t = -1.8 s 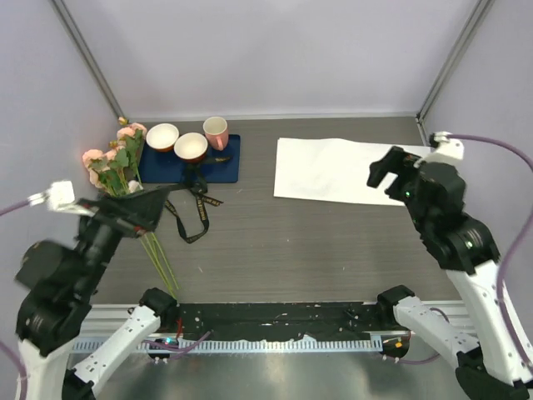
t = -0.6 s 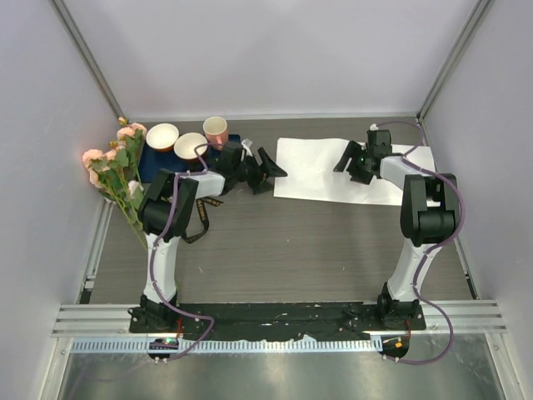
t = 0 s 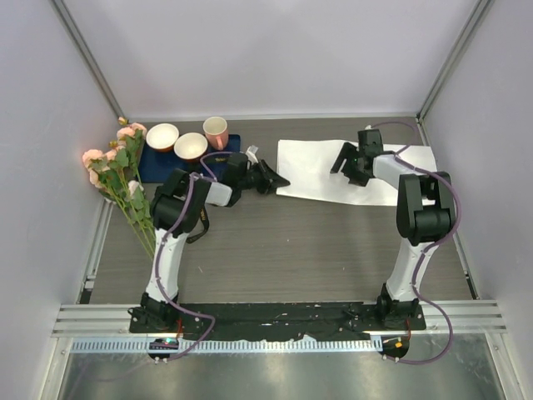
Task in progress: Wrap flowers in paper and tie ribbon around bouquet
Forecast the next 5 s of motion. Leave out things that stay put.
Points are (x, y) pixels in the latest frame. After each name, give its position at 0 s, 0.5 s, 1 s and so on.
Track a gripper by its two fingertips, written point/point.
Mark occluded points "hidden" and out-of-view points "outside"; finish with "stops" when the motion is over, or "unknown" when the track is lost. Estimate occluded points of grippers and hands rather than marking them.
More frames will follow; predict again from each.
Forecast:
white wrapping paper: (358, 173) (360, 174) (360, 177) (360, 178) (361, 185) (392, 224) (394, 237) (390, 238) (390, 238) (348, 183) (340, 166)
robot's left gripper: (289, 184)/(290, 183) (298, 190)/(298, 190) (293, 195)/(293, 195) (295, 196)/(295, 196) (276, 185)/(300, 191) (282, 216)/(303, 217) (260, 231)/(281, 233) (276, 215)/(294, 200) (309, 208)/(313, 202) (279, 152)/(279, 152) (263, 162)/(263, 162)
robot's right gripper: (331, 172)/(348, 181) (307, 148)/(332, 156) (293, 136)/(319, 144) (301, 148)/(301, 148) (335, 183)/(335, 183) (356, 216)/(356, 216) (359, 213)/(359, 213) (351, 199)/(351, 199) (343, 203)/(343, 203) (342, 195)/(342, 195) (372, 221)/(372, 221)

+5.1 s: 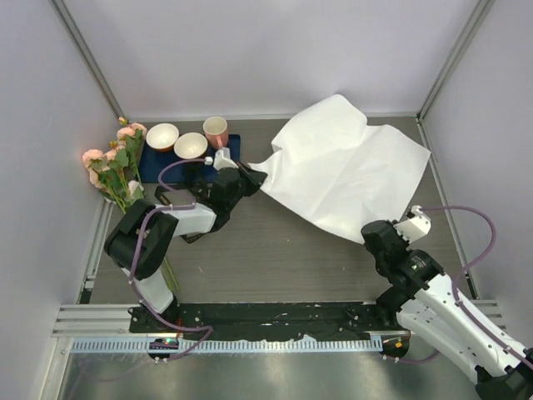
white wrapping paper: (343, 168) (332, 182) (331, 190) (331, 195) (334, 196) (342, 199) stops
peach rose stem with bud: (127, 207) (127, 207) (127, 207) (127, 207) (127, 207) (127, 207) (127, 207) (127, 207) (127, 207) (127, 206) (145, 201)
robot's left gripper: (265, 173)/(265, 173) (262, 196)/(262, 196) (261, 230)/(276, 223) (225, 221)/(248, 209) (245, 221)/(264, 213) (274, 263)/(290, 256) (210, 233)/(231, 214) (141, 224)/(153, 210) (134, 224)/(147, 214) (138, 225)/(147, 218) (148, 209)/(148, 209)
robot's right gripper: (375, 236)/(375, 236) (386, 246)/(387, 247) (387, 221)/(409, 246) (305, 195)/(326, 201) (316, 212)/(326, 215) (337, 219)/(352, 224) (313, 206)/(336, 206) (250, 225)/(268, 218) (257, 227)/(273, 219) stops

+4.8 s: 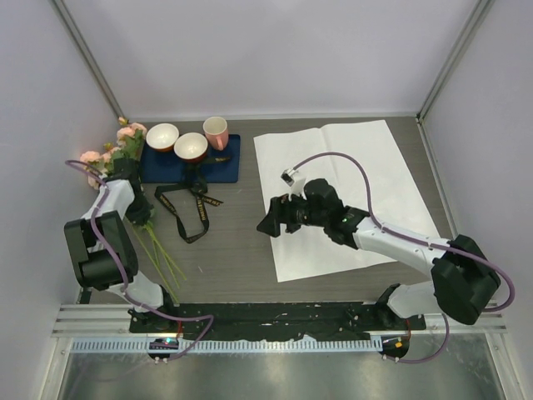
peach rose stem with bud: (128, 205) (181, 191) (234, 177) (294, 165) (357, 156) (357, 156) (355, 160) stops
pale pink rose stem: (150, 226) (150, 226) (150, 226) (150, 226) (150, 226) (150, 226) (150, 226) (150, 226) (150, 224) (160, 208) (202, 179)
robot's left gripper: (144, 223)/(144, 223) (196, 192)/(196, 192) (241, 213)/(241, 213) (197, 193)/(220, 185) (133, 224)/(155, 205) (125, 234)/(147, 214) (126, 236)/(142, 221) (151, 232)/(161, 224) (158, 243)/(167, 236) (158, 225)/(159, 225) (213, 209)/(213, 209)
robot's right gripper: (258, 228)/(274, 220) (242, 197)/(256, 194) (229, 185)/(240, 189) (310, 149)/(311, 150) (342, 159)/(343, 160) (346, 157)/(351, 161) (345, 153)/(357, 161) (297, 154)/(311, 157) (295, 155)/(308, 158) (262, 174)/(278, 176) (221, 174)/(232, 178)

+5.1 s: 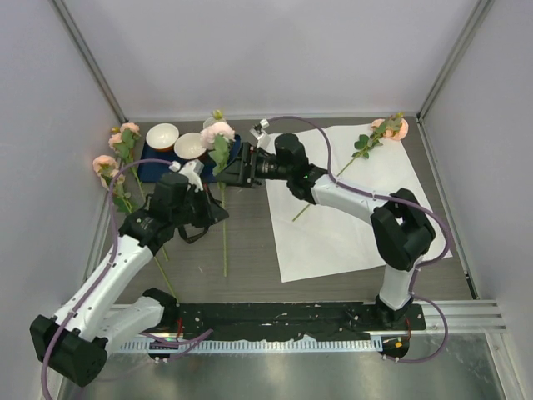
pale pink rose stem: (222, 183) (292, 160) (360, 170) (363, 173) (366, 179) stops
peach rose stem with bud: (139, 183) (139, 183) (139, 183) (139, 183) (139, 183) (138, 173) (234, 145) (283, 189) (275, 178) (268, 168) (341, 157)
robot's left gripper: (227, 214)/(227, 214) (203, 199)/(225, 193) (148, 216)/(168, 205) (147, 227)/(167, 219) (146, 220)/(160, 214) (150, 209)/(150, 209) (230, 199)/(230, 199) (258, 208)/(258, 208) (259, 206)/(259, 206) (252, 208)/(260, 208) (146, 222)/(170, 203)
robot's right gripper: (216, 179)/(227, 183) (283, 162)/(284, 162) (356, 168)/(358, 169) (351, 167)/(361, 174) (365, 151)/(383, 161) (320, 150)/(340, 156) (253, 161)/(266, 168) (247, 165)/(259, 172) (279, 168)/(294, 181) (265, 175)/(265, 175) (340, 158)/(341, 159)

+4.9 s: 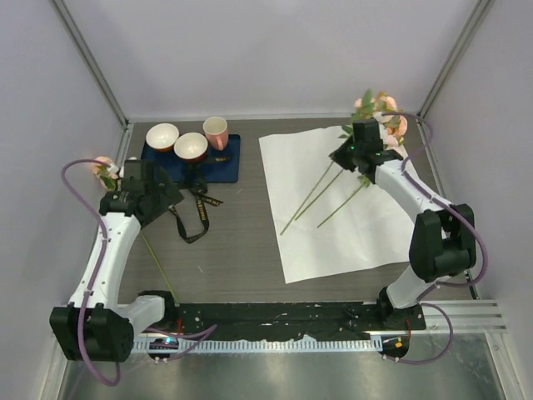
peach rose stem with bud: (338, 156) (361, 163) stops
peach double rose stem: (132, 221) (132, 221) (132, 221) (132, 221) (134, 214) (145, 203) (185, 214) (186, 207) (341, 133) (354, 146) (353, 155)
robot's left gripper: (154, 218)/(179, 199) (129, 244)/(151, 221) (129, 248)/(150, 226) (129, 252)/(149, 232) (142, 237)/(144, 236) (150, 207)/(150, 207) (187, 218)/(187, 218) (190, 224)/(190, 224) (203, 205)/(216, 199) (283, 182)/(284, 182) (294, 202)/(294, 202)
robot's right gripper: (330, 157)/(330, 158) (356, 168)/(357, 168) (353, 164)/(359, 169) (353, 149)/(371, 159) (322, 145)/(342, 153) (265, 193)/(285, 191) (201, 240)/(216, 235) (184, 259)/(184, 259) (299, 177)/(299, 177) (337, 183)/(338, 184) (341, 189)/(346, 191)

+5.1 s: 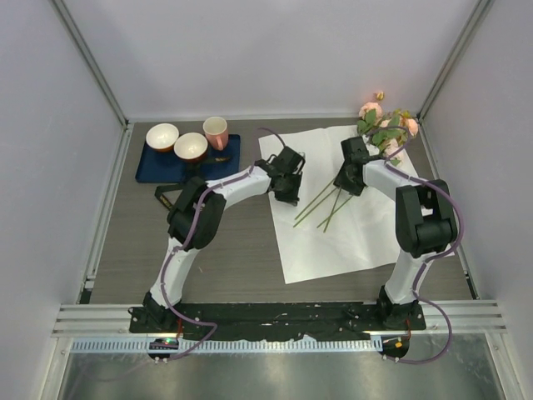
white wrapping paper: (351, 202) (351, 202) (348, 202) (345, 202) (343, 202) (343, 202) (342, 202) (343, 193) (344, 186) stops
robot's left gripper: (297, 204)/(297, 204) (298, 206)/(298, 206) (314, 220)/(314, 220) (311, 224)/(315, 224) (262, 222)/(274, 219) (230, 240)/(244, 237) (227, 244)/(241, 240) (240, 243)/(251, 239) (266, 224)/(274, 220) (291, 206)/(294, 204) (296, 205)/(297, 204)
robot's right gripper: (339, 187)/(350, 193) (378, 195)/(392, 207) (373, 195)/(385, 204) (368, 191)/(385, 199) (286, 251)/(308, 241) (279, 291)/(297, 278) (288, 281)/(289, 280) (311, 231)/(311, 231) (328, 183)/(328, 183) (326, 180)/(326, 180) (322, 183)/(322, 183)

